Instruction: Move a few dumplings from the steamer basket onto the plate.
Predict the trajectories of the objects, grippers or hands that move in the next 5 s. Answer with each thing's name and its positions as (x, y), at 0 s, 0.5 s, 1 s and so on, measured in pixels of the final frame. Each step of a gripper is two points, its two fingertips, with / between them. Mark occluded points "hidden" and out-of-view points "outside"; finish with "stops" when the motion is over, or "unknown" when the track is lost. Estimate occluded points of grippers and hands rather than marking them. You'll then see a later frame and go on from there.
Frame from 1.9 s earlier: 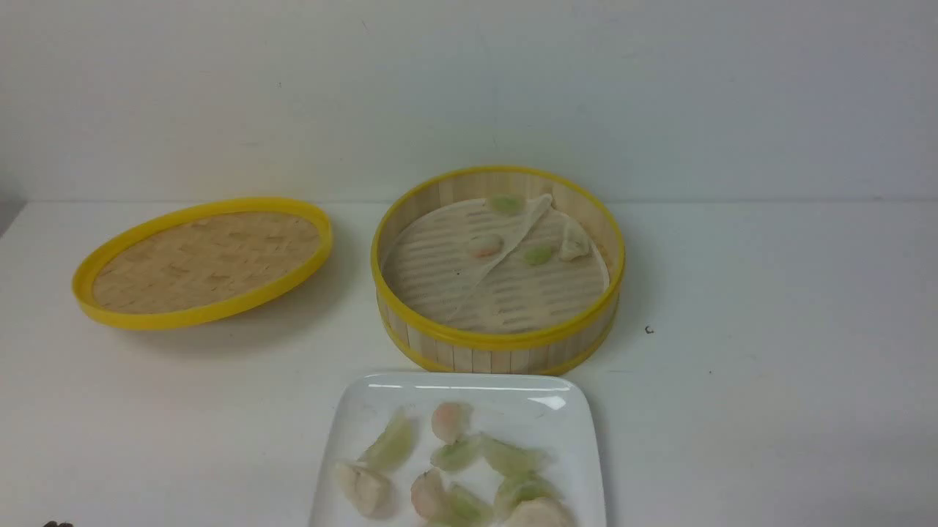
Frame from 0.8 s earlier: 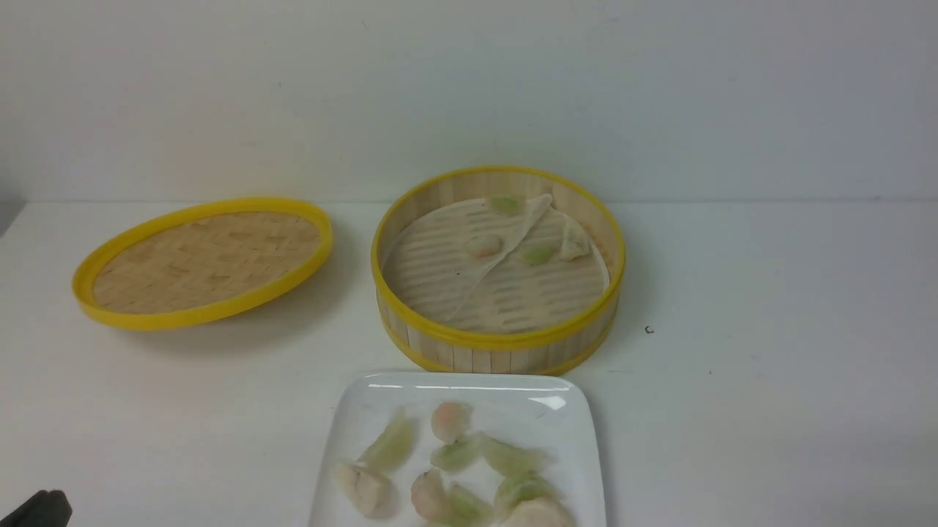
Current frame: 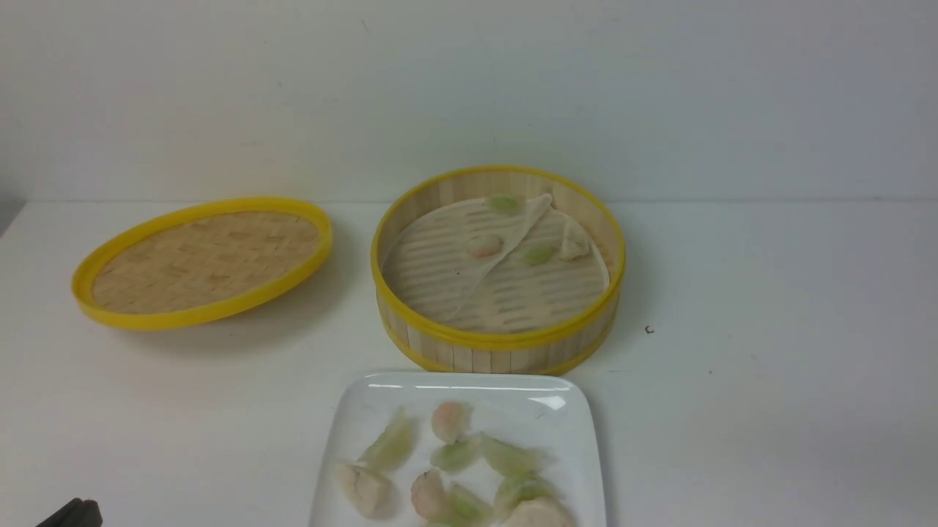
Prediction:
white dumpling: (575, 243) (575, 243) (575, 243) (575, 243) (575, 244) (575, 244) hidden (491, 420) stops
robot's right gripper: outside outside (784, 190)/(784, 190) (579, 207)/(591, 205) (553, 241)/(597, 228) (561, 248)/(579, 243) (480, 182)/(502, 177) (480, 432)/(502, 419) (465, 227)/(519, 202) (504, 258)/(545, 236) (522, 156)/(523, 156)

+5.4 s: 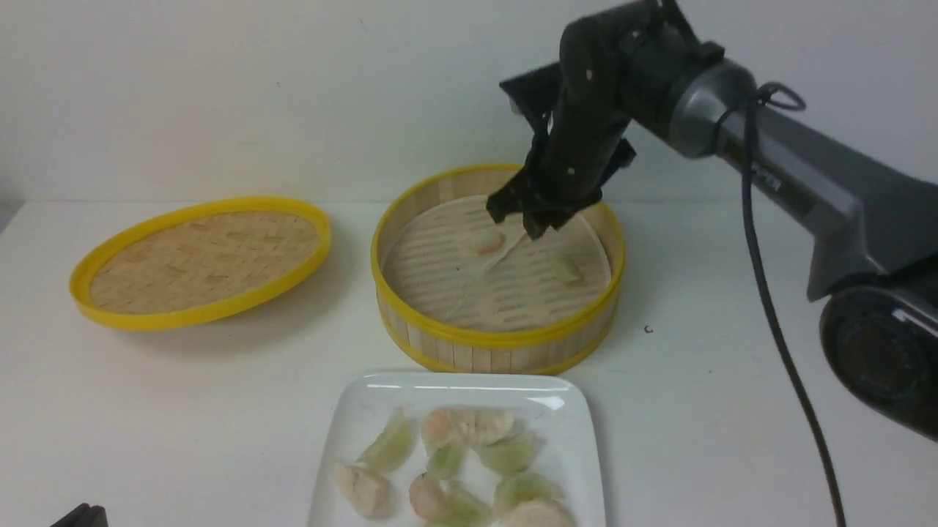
green dumpling: (566, 269) (547, 291) (538, 338) (548, 421) (533, 414) stops
robot's right gripper: (533, 230)/(553, 221) (543, 270)/(560, 263) (516, 375)/(537, 364) (523, 425)/(567, 396) (652, 219)/(653, 219) outside outside outside outside outside outside

